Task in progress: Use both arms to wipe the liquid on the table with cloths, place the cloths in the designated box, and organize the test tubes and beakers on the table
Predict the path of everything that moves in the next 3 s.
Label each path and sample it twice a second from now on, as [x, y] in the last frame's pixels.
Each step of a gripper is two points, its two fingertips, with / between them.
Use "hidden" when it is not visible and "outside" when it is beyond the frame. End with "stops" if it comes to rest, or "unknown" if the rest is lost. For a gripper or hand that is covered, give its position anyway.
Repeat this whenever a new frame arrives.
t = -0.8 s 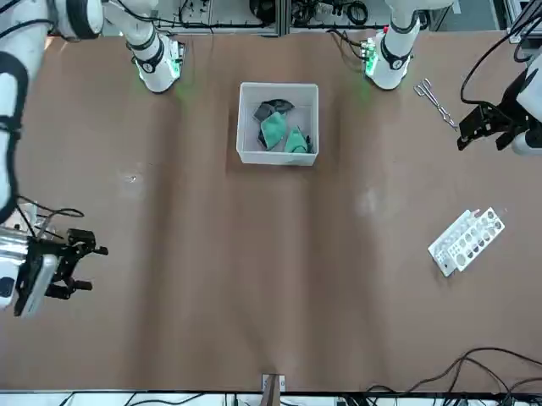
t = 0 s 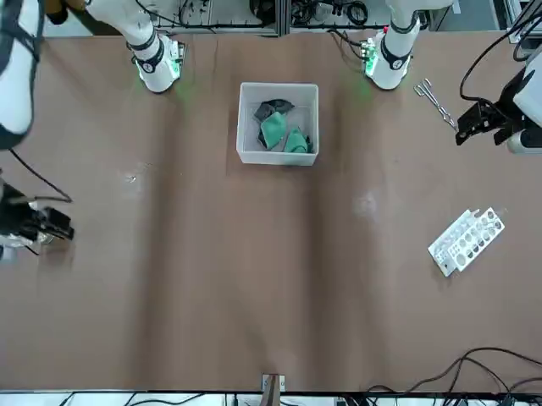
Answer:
left gripper: [70, 223]/[72, 237] [62, 199]/[64, 213] [65, 189]/[69, 205] [59, 186]/[62, 202] [53, 182]/[55, 199] [56, 178]/[57, 196] [60, 182]/[61, 201]
right gripper: [458, 144]/[460, 128] [458, 144]/[460, 128] [458, 144]/[460, 128] [459, 150]/[461, 134] [460, 155]/[462, 140] stops

